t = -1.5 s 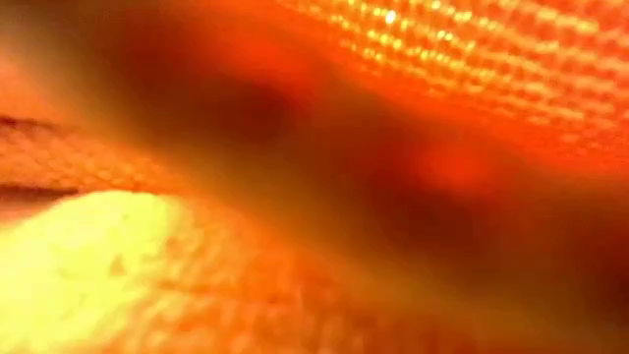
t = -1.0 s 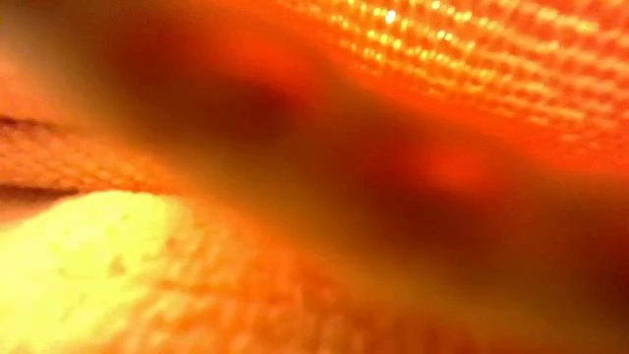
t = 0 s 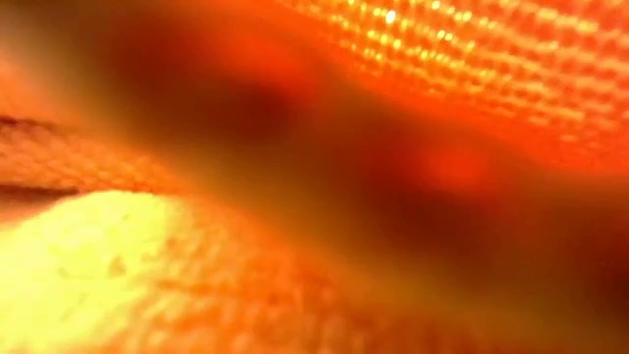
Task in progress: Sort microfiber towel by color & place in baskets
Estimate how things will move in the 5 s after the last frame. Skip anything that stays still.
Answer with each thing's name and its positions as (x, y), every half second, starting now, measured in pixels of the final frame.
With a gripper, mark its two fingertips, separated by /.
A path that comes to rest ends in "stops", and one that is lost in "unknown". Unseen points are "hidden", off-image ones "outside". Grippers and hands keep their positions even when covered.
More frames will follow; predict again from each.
robot's left gripper: (156, 69)/(148, 63) (156, 69)/(148, 63) (158, 70)/(150, 64) (164, 54)/(161, 48) (196, 26)/(196, 26) (262, 60)/(266, 59) (317, 125)/(323, 127) (330, 202)/(336, 210) (319, 207)/(323, 211) (327, 148)/(327, 148) (333, 84)/(333, 84)

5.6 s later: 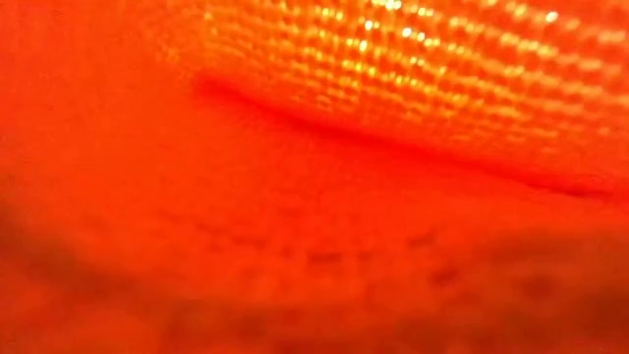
robot's left gripper: (272, 31)/(272, 31) (199, 20)/(199, 20) (191, 101)/(191, 101) (229, 124)/(229, 124) (196, 148)/(196, 148) (182, 159)/(184, 159) (182, 144)/(189, 143) (178, 141)/(183, 141) (184, 125)/(190, 123) (191, 112)/(196, 109) (195, 109)/(198, 106)
robot's right gripper: (520, 121)/(520, 121) (520, 121)/(520, 121) (520, 121)/(520, 121) (520, 121)/(520, 121) (520, 121)/(520, 121) (520, 121)/(520, 121) (520, 121)/(520, 121) (520, 121)/(520, 121) (520, 121)/(520, 121) (495, 50)/(495, 50) (469, 46)/(469, 46)

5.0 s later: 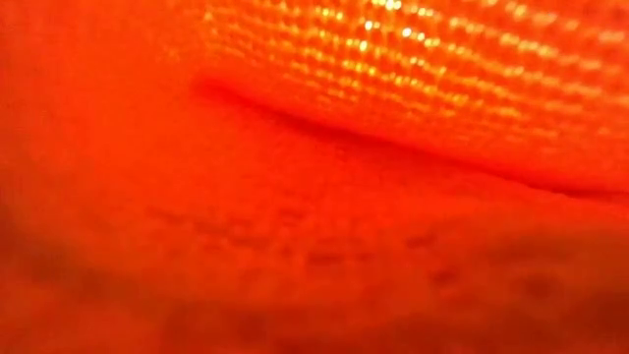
robot's left gripper: (195, 109)/(198, 106) (195, 109)/(199, 106) (195, 109)/(199, 106) (197, 108)/(201, 105) (248, 60)/(250, 54) (303, 34)/(301, 20) (326, 65)/(331, 55) (313, 56)/(313, 56) (236, 81)/(236, 81) (215, 154)/(215, 154) (204, 186)/(204, 187)
robot's right gripper: (469, 46)/(469, 46) (531, 78)/(533, 82) (622, 165)/outside (582, 129)/(583, 129) (467, 16)/(467, 17) (383, 49)/(383, 49) (319, 35)/(319, 35) (329, 39)/(334, 45) (375, 110)/(382, 114) (405, 161)/(414, 162) (399, 153)/(409, 154)

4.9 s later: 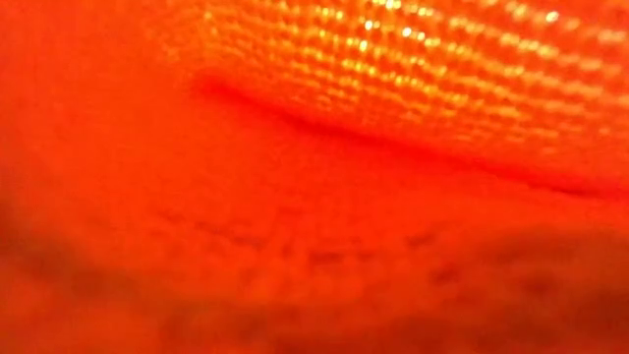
robot's left gripper: (204, 187)/(204, 187) (203, 169)/(206, 172) (190, 142)/(197, 144) (196, 153)/(203, 152) (196, 196)/(203, 196) (198, 198)/(204, 197) (207, 133)/(212, 131) (203, 109)/(205, 106) (188, 96)/(186, 90) (186, 78)/(181, 70) (191, 59)/(184, 48)
robot's right gripper: (400, 153)/(409, 154) (399, 153)/(409, 154) (399, 153)/(409, 154) (396, 150)/(406, 152) (394, 149)/(405, 151) (394, 149)/(405, 150) (392, 148)/(403, 150) (389, 145)/(399, 146) (418, 122)/(420, 126) (368, 60)/(364, 77) (410, 108)/(406, 114)

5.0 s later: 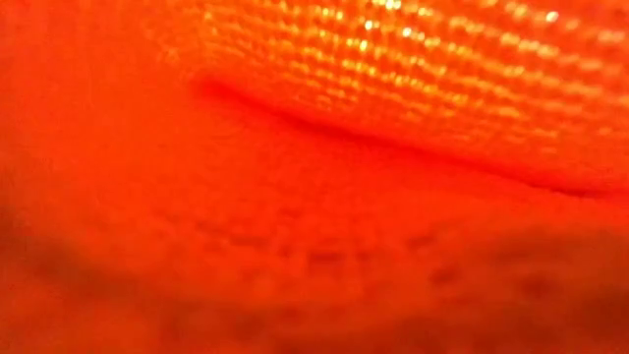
orange microfiber towel: (314, 177) (314, 177) (314, 177) (314, 177) (305, 172) (309, 174) (310, 174) (316, 177) (314, 177) (252, 136) (189, 96)
robot's left gripper: (191, 59)/(184, 48) (249, 39)/(244, 26) (273, 45)/(265, 27) (268, 109)/(258, 89) (238, 171)/(237, 170) (248, 36)/(247, 35) (233, 143)/(221, 123) (255, 200)/(248, 194) (255, 115)/(255, 115) outside outside
robot's right gripper: (410, 108)/(406, 114) (478, 186)/(474, 177) (471, 79)/(465, 94) (467, 30)/(462, 56) (465, 32)/(461, 58) (466, 36)/(462, 62) stops

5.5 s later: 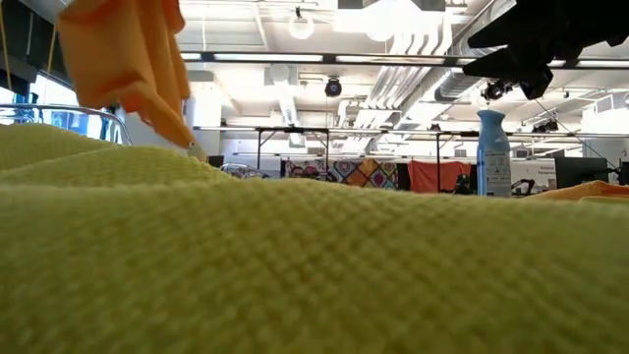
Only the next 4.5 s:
robot's left gripper: outside (132, 0)/(132, 0) (124, 116)/(124, 116) (159, 158)/(159, 158) (150, 197)/(150, 197) (155, 204)/(155, 204) (140, 169)/(141, 168) (141, 137)/(141, 134) (217, 75)/(215, 70) (247, 105)/(244, 102)
robot's right gripper: (467, 47)/(463, 70) (464, 55)/(462, 77) (461, 58)/(461, 78) (459, 59)/(460, 78) (459, 59)/(460, 78) (461, 59)/(461, 79) (462, 60)/(461, 80) (463, 60)/(461, 80) (458, 48)/(457, 68) (466, 46)/(468, 62)

